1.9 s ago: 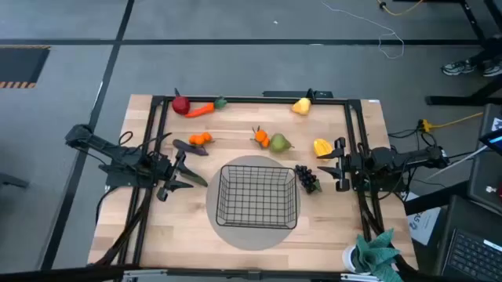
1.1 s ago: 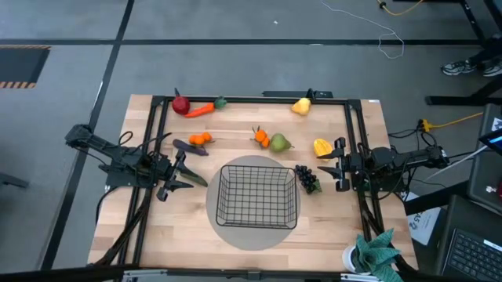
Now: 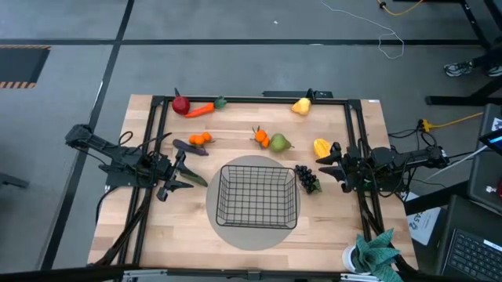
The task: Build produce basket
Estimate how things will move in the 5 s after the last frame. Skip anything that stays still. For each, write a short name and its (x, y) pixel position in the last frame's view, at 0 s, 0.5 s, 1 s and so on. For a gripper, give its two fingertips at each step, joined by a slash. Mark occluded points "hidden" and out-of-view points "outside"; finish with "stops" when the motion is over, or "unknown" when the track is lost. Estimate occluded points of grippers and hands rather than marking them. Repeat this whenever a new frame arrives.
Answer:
yellow starfruit: (323, 150) (323, 150) (323, 150) (323, 150) (323, 150) (323, 150) (323, 150) (323, 150) (323, 150) (322, 144) (304, 133)
robot's left gripper: (197, 177)/(193, 186) (197, 177)/(193, 186) (196, 176)/(192, 185) (192, 169)/(188, 179) (187, 165)/(184, 175) stops
robot's right gripper: (319, 170)/(317, 162) (324, 176)/(320, 168) (328, 173)/(323, 165) (337, 150)/(333, 143) (332, 130)/(335, 124) (335, 142)/(343, 140) (323, 146)/(330, 143) (320, 150)/(326, 146) (319, 149)/(324, 146) (321, 143)/(321, 143) (298, 126)/(298, 126)

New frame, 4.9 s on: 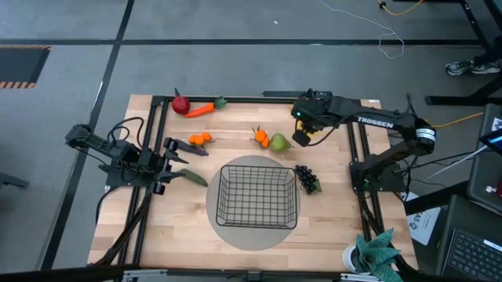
yellow starfruit: (308, 128) (285, 153) (268, 167) (262, 165) (259, 172) (260, 187) (258, 193) stops
robot's left gripper: (187, 163)/(184, 173) (187, 163)/(184, 173) (186, 162)/(183, 173) (183, 160)/(180, 171) (181, 159)/(179, 169) (181, 159)/(178, 169) (179, 157)/(176, 168) (178, 157)/(175, 167) (180, 151)/(178, 161) stops
robot's right gripper: (305, 126)/(305, 125) (278, 162)/(278, 162) (274, 168)/(273, 167) (268, 164)/(267, 162) (262, 171)/(262, 169) (263, 180)/(261, 174) (276, 163)/(276, 157) (314, 148)/(316, 142) (320, 163)/(324, 158) (307, 176)/(311, 173) (308, 175)/(312, 172)

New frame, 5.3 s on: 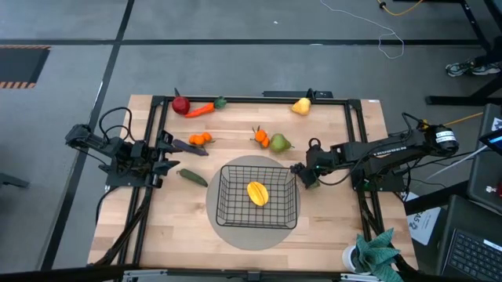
yellow starfruit: (257, 193) (257, 193) (257, 193) (257, 193) (257, 193) (257, 193) (257, 193) (255, 196) (242, 208) stops
dark grape bunch: (305, 175) (301, 172) (301, 153) (291, 150) (284, 167) (280, 184) (278, 183) (277, 190) (274, 198) stops
robot's left gripper: (180, 151)/(178, 161) (180, 151)/(178, 161) (180, 151)/(178, 161) (180, 151)/(178, 161) (180, 151)/(178, 161) (180, 151)/(178, 161) (180, 151)/(178, 161) (180, 151)/(178, 161) (180, 151)/(178, 161) (180, 151)/(178, 161) (195, 133)/(197, 142)
robot's right gripper: (306, 172)/(310, 170) (306, 169)/(306, 169) (306, 149)/(306, 149) (295, 145)/(295, 145) (282, 169)/(282, 169) (284, 180)/(284, 178) (284, 181)/(284, 179) (285, 185)/(284, 177) (284, 181)/(283, 170) (287, 134)/(292, 126) (297, 122)/(302, 114)

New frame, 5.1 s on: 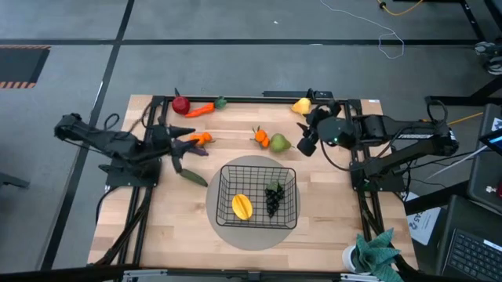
green cucumber: (193, 177) (193, 177) (193, 177) (193, 177) (193, 177) hidden hidden hidden hidden hidden (243, 173)
robot's left gripper: (196, 130)/(199, 139) (192, 145)/(196, 153) (187, 163)/(191, 170) (187, 169)/(189, 176) (196, 170)/(196, 178) (194, 171)/(194, 179) (194, 173)/(193, 181) (196, 178)/(196, 180) (197, 166)/(197, 168) (247, 168)/(247, 171) (250, 169)/(250, 175)
robot's right gripper: (298, 124)/(303, 116) (303, 136)/(308, 129) (304, 136)/(309, 129) (304, 136)/(309, 129) (304, 136)/(309, 129) (304, 136)/(309, 129) (303, 138)/(308, 130) (303, 139)/(308, 131) (304, 144)/(309, 136) stops

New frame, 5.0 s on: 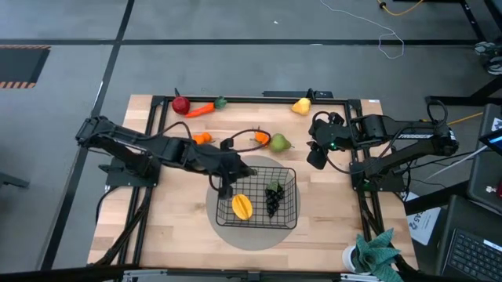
green cucumber: (243, 173) (256, 187) stops
purple eggplant: (190, 147) (190, 147) (190, 147) (190, 147) (190, 147) (190, 147) (189, 148) (185, 151) (182, 155) stops
robot's left gripper: (250, 169)/(250, 175) (251, 169)/(251, 179) (239, 156)/(241, 165) (198, 126)/(203, 133) (190, 139)/(196, 144) (190, 143)/(194, 148) (188, 146)/(190, 153) (184, 152)/(189, 157) (182, 153)/(187, 158) (187, 151)/(190, 157) (177, 155)/(179, 161)

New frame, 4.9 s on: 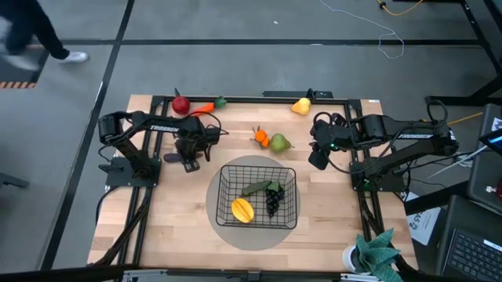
purple eggplant: (181, 157) (178, 156) (177, 155) (177, 155) (177, 155) (181, 153) (185, 151) (217, 143) (237, 172) hidden hidden
robot's left gripper: (179, 156)/(181, 163) (180, 155)/(182, 161) (181, 156)/(183, 162) (181, 157)/(186, 162) (184, 154)/(186, 161) (191, 157)/(191, 158) (195, 148)/(196, 149) (231, 139)/(231, 141) (252, 186)/(251, 188) (257, 173)/(256, 178) (252, 172)/(251, 179)

